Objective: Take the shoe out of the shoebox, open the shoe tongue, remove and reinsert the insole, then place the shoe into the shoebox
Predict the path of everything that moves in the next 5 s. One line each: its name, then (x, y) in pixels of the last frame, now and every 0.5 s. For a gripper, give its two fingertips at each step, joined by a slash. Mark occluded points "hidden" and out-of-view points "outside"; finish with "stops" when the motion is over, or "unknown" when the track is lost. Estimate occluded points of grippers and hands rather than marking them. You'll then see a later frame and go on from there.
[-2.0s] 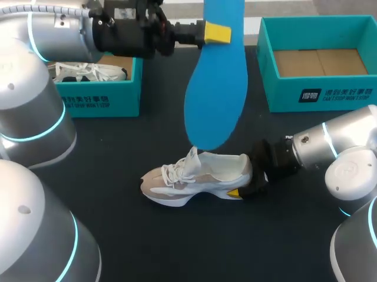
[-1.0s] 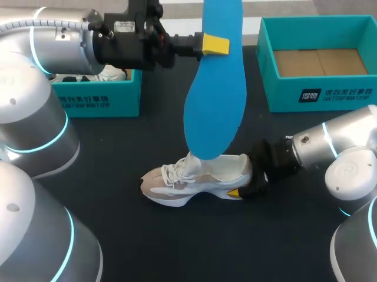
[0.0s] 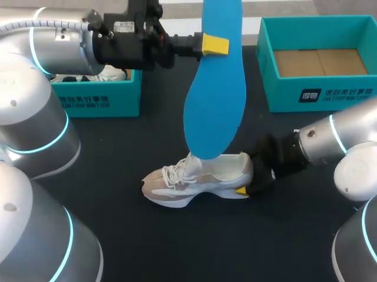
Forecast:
beige and white sneaker: (199, 180) (199, 180) (199, 180) (199, 180) (199, 180) (199, 180) (201, 179) (206, 177) (206, 170) stops
robot's right gripper: (237, 194)/(235, 167) (243, 187)/(241, 160) (237, 180)/(238, 152) (233, 176)/(234, 148) (225, 170)/(224, 143) (217, 172)/(216, 155) (212, 172)/(212, 171) (224, 174)/(225, 173) (225, 170)/(225, 169) (220, 176)/(221, 176) (218, 176)/(219, 176)

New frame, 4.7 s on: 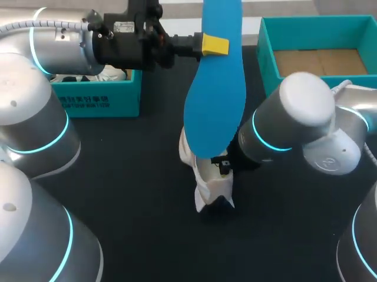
blue and black insole: (217, 78) (217, 78) (217, 78) (217, 78) (217, 78) (217, 78) (217, 78) (217, 78) (217, 78) (213, 76) (201, 74)
robot's left gripper: (228, 51)/(228, 50) (228, 51)/(228, 50) (228, 51)/(228, 50) (228, 51)/(228, 50) (228, 51)/(228, 50) (228, 51)/(228, 50) (228, 51)/(228, 50) (228, 51)/(228, 50) (228, 51)/(228, 50) (229, 55)/(229, 55) (212, 63)/(211, 63)
robot's right gripper: (222, 177)/(223, 177) (217, 178)/(218, 178) (209, 177)/(221, 178) (211, 163)/(236, 164) (219, 153)/(242, 156) (222, 132)/(236, 143) (228, 114)/(230, 132) (225, 107)/(227, 127) (226, 107)/(228, 128) (225, 107)/(228, 128) (225, 104)/(227, 125)

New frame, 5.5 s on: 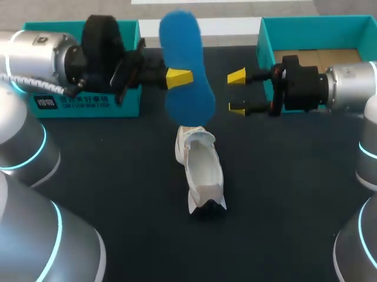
blue and black insole: (187, 72) (177, 79) (167, 86) (171, 97) (175, 103) (184, 102) (192, 100) (198, 98) (196, 95) (197, 98) (200, 104)
robot's left gripper: (193, 75)/(192, 77) (183, 82)/(183, 85) (175, 91)/(175, 93) (175, 101)/(175, 103) (178, 110)/(178, 113) (183, 112)/(183, 114) (196, 111)/(196, 112) (203, 109)/(203, 110) (202, 109)/(202, 111) (186, 97)/(186, 117) (180, 74)/(170, 105)
robot's right gripper: (227, 84)/(229, 108) (226, 79)/(229, 104) (228, 70)/(228, 98) (223, 68)/(224, 98) (219, 69)/(220, 99) (212, 71)/(213, 101) (204, 73)/(205, 99) (198, 80)/(199, 94) (197, 87)/(197, 88) (200, 88)/(200, 89) (202, 94)/(203, 96)

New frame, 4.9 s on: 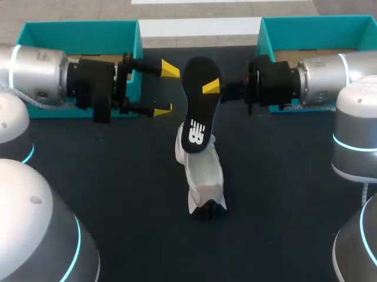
robot's left gripper: (178, 77)/(172, 109) (185, 71)/(164, 99) (184, 79)/(156, 104) (192, 70)/(157, 90) (208, 69)/(168, 80) (212, 70)/(172, 76) (219, 67)/(179, 75) (202, 61)/(165, 77) (183, 64)/(153, 88) (179, 64)/(156, 91) (176, 68)/(161, 98)
robot's right gripper: (203, 94)/(203, 95) (202, 98)/(203, 99) (201, 101)/(201, 102) (199, 102)/(199, 103) (197, 101)/(198, 102) (198, 98)/(198, 99) (199, 97)/(199, 98) (202, 96)/(203, 97) stops

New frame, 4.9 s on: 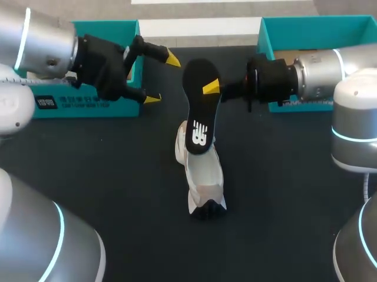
blue and black insole: (201, 105) (198, 106) (194, 109) (192, 110) (191, 112) (185, 116) (176, 122) (171, 126) stops
robot's left gripper: (178, 68)/(161, 98) (177, 75)/(167, 103) (186, 82)/(184, 97) (198, 83)/(197, 94) (200, 89)/(200, 91) (193, 89)/(193, 91) (181, 101)/(181, 103) stops
robot's right gripper: (203, 95)/(203, 96) (201, 96)/(201, 97) (196, 98)/(196, 99) (193, 99)/(193, 100) (193, 100)/(193, 101) (202, 90)/(203, 106) (224, 91)/(227, 116) (224, 92)/(228, 115) (226, 107)/(233, 114) (230, 117)/(234, 106) (240, 129)/(244, 104)

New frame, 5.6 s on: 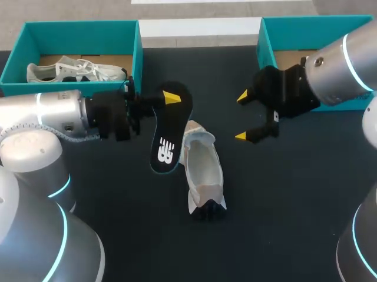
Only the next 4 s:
blue and black insole: (171, 127) (168, 142) (163, 161) (167, 172) (174, 179) (180, 186) (186, 184) (197, 183) (202, 182)
robot's left gripper: (180, 103)/(180, 105) (186, 121)/(186, 124) (183, 143)/(184, 145) (188, 165)/(188, 167) (191, 165)/(191, 167) (197, 172)/(197, 174) (202, 172)/(202, 175) (212, 173)/(212, 176) (212, 172)/(212, 175)
robot's right gripper: (239, 139)/(240, 107) (243, 149)/(244, 116) (246, 168)/(244, 136) (241, 177)/(236, 146) (242, 177)/(236, 146) (239, 176)/(231, 147) (234, 178)/(226, 149) stops

